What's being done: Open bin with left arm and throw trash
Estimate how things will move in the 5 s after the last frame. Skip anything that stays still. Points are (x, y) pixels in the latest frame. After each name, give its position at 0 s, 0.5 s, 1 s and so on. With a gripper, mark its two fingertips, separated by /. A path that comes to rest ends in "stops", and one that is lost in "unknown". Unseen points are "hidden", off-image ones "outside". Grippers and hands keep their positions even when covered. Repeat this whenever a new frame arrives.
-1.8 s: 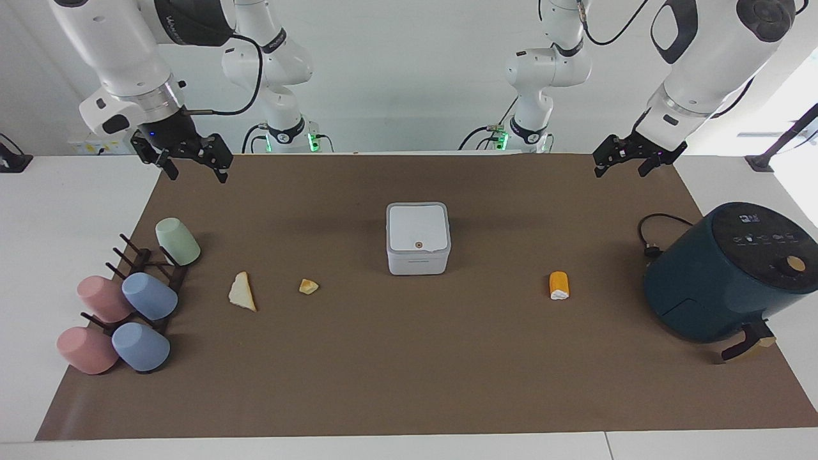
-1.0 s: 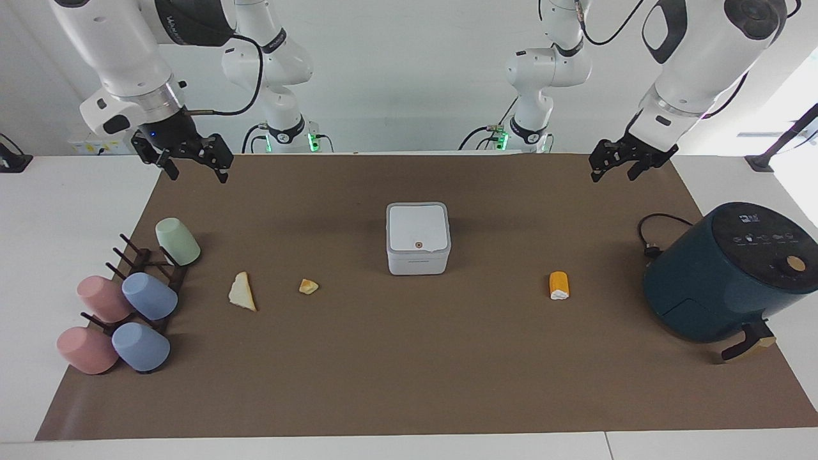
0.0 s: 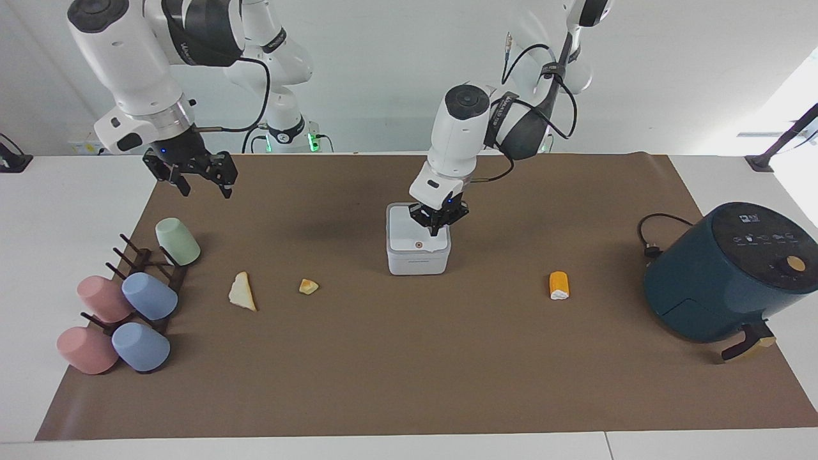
white bin lid: (418, 226) (418, 226) (418, 226) (418, 226) (418, 226) (418, 225) (418, 214) (417, 198) stops
triangular bread slice: (242, 291) (242, 291) (242, 291) (242, 291) (242, 291) (247, 293) (266, 287) (300, 260) (365, 235) (400, 226) (405, 227)
robot's left gripper: (433, 234)/(434, 234) (429, 242)/(429, 242) (424, 246)/(424, 246) (420, 244)/(420, 244) (419, 244)/(419, 244) (418, 243)/(419, 243) (440, 217)/(440, 217) (539, 217)/(545, 218) (553, 252)/(588, 257) (549, 278)/(584, 285) (550, 283)/(583, 290)
robot's right gripper: (188, 191)/(227, 194) (204, 246)/(244, 246) (218, 275)/(257, 271) (218, 287)/(253, 278) (223, 290)/(257, 280) (235, 292)/(250, 287) (265, 282)/(267, 282) (295, 248)/(297, 247) (370, 220)/(372, 220) (402, 213)/(405, 213) (401, 213)/(414, 213)

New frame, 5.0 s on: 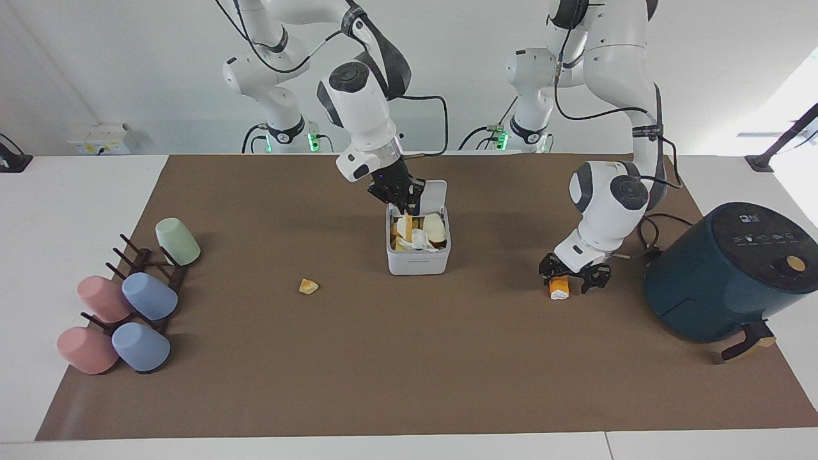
orange and white cylinder: (559, 285) (565, 289) (531, 273) (489, 256) (435, 239) (425, 234) stops
robot's left gripper: (550, 283)/(583, 290) (558, 288)/(573, 291) (544, 274)/(560, 275) (445, 251)/(461, 252) (425, 239)/(440, 241) (417, 233)/(431, 236) (413, 234)/(428, 237) (405, 226)/(438, 233) (408, 219)/(443, 226) (458, 224)/(495, 227) (593, 212)/(632, 213)
robot's right gripper: (401, 213)/(414, 213) (385, 212)/(420, 212) (328, 238)/(365, 234) (276, 250)/(314, 248) (233, 247)/(273, 248) (195, 207)/(238, 208) (183, 181)/(229, 183) stops

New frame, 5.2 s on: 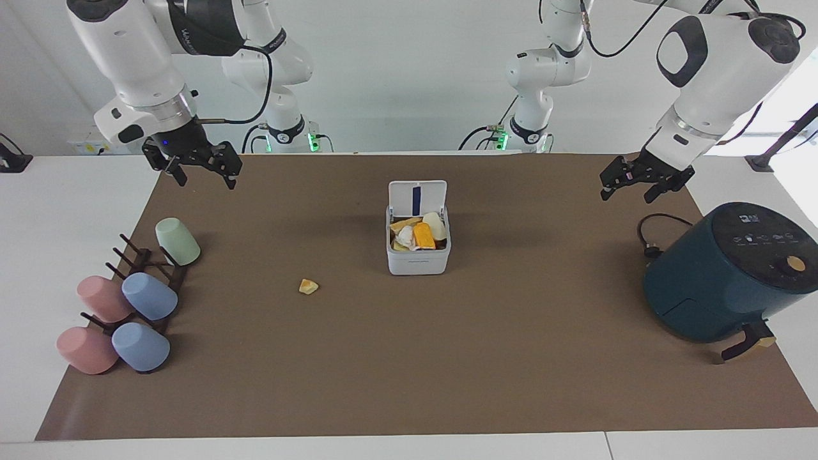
small yellow food scrap: (308, 286) (308, 286) (308, 286) (308, 286) (308, 286) (308, 286) (314, 281) (390, 230) (411, 227) stops
robot's left gripper: (606, 197)/(647, 199) (608, 165)/(651, 165) stops
robot's right gripper: (186, 183)/(231, 186) (186, 183)/(231, 186) (224, 232)/(268, 231) (268, 273)/(306, 269) (286, 281)/(322, 275) (296, 292)/(319, 287) (322, 271)/(325, 270) (388, 238)/(391, 238) (414, 233)/(417, 233) stops

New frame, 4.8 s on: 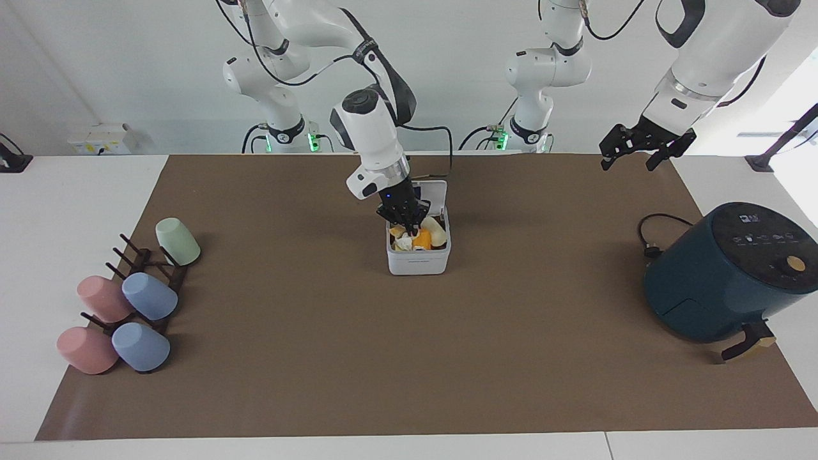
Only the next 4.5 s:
robot's right gripper: (412, 235)/(415, 235) (414, 228)/(425, 228) (391, 219)/(427, 220) (351, 229)/(388, 231) (288, 245)/(326, 250) (229, 241)/(266, 248) (193, 209)/(234, 216) (181, 180)/(225, 189) (185, 176)/(229, 185) (186, 179)/(232, 182)

